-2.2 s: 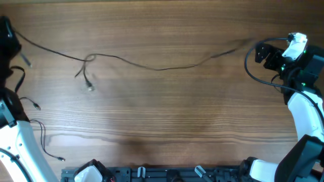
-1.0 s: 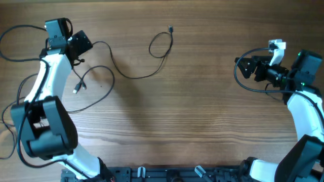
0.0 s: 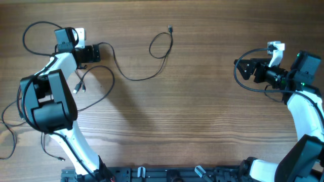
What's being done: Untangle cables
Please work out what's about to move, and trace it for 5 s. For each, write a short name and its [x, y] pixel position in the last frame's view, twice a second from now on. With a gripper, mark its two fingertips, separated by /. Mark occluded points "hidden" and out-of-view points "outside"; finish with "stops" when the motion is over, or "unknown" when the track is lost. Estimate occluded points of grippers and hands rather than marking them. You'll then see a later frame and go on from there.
thin black cable: [132, 62] [130, 58] [69, 46] [12, 59] [18, 75] stops
thick black USB cable: [68, 92] [68, 92] [68, 92] [68, 92] [68, 92] [68, 92] [67, 92] [66, 92] [57, 94] [39, 98] [39, 98]
robot's left gripper: [77, 52]/[99, 52] [91, 57]/[91, 57] outside outside outside [93, 70]/[114, 63] [106, 87]/[126, 86] [105, 92]/[116, 91] [69, 101]/[77, 97] [41, 98]/[55, 79] [110, 69]/[137, 72]
robot's right gripper: [235, 61]/[250, 60] [235, 62]/[250, 60] [235, 62]/[250, 60] [235, 61]/[250, 60] [235, 61]/[250, 60] [235, 61]/[250, 60] [235, 61]/[250, 60] [235, 62]/[250, 60] [235, 62]/[250, 60] [235, 62]/[250, 60] [229, 64]/[249, 62]

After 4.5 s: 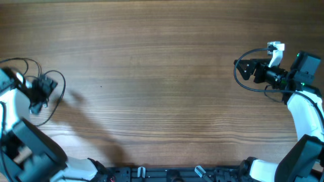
robot's left gripper: [43, 107]/[56, 87] [109, 68]/[135, 72] [110, 71]/[137, 73] [110, 71]/[137, 73] [110, 71]/[137, 73] [107, 73]/[134, 77] [101, 86]/[128, 92] [87, 97]/[113, 95] stops
robot's right gripper: [235, 62]/[250, 60] [231, 64]/[249, 64] [220, 64]/[248, 58] [209, 80]/[232, 76] [208, 85]/[230, 81] [208, 85]/[230, 81] [208, 85]/[230, 81] [208, 85]/[230, 81] [208, 85]/[230, 81] [208, 85]/[230, 81] [208, 62]/[231, 58]

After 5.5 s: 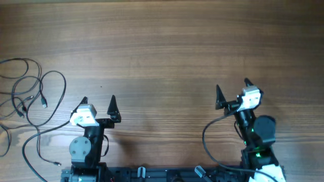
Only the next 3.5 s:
robot's left gripper: [87, 97]/[113, 95] [87, 97]/[113, 95] [87, 97]/[113, 95] [87, 97]/[113, 95] [87, 97]/[113, 95] [87, 97]/[113, 95] [94, 94]/[121, 99] [94, 94]/[121, 99]
robot's right gripper: [218, 86]/[245, 79] [221, 97]/[248, 91] [232, 93]/[260, 91] stops

